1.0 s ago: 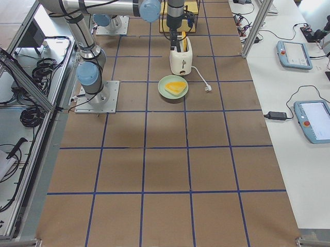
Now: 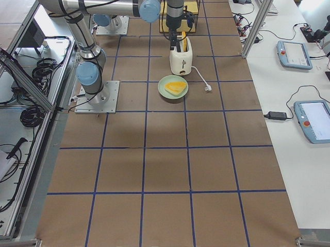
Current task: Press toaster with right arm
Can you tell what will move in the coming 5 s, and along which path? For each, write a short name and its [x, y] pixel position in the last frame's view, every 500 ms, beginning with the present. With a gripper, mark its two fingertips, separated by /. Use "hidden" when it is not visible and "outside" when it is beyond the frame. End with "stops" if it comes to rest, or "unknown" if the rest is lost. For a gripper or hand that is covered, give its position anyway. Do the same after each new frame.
toaster lever: [184, 62] [184, 62] [184, 62] [184, 63] [184, 63] [184, 65] [184, 67] [184, 68] [184, 69] [184, 65] [184, 62]
black robot gripper: [172, 50]/[174, 47] [175, 55]/[178, 52] [177, 59]/[181, 58] [180, 62]/[184, 61] [183, 63]/[186, 62] [183, 65]/[187, 64] [183, 67]/[187, 66] [183, 69]/[186, 67] [183, 70]/[186, 69] [184, 62]/[188, 62] [181, 52]/[189, 53]

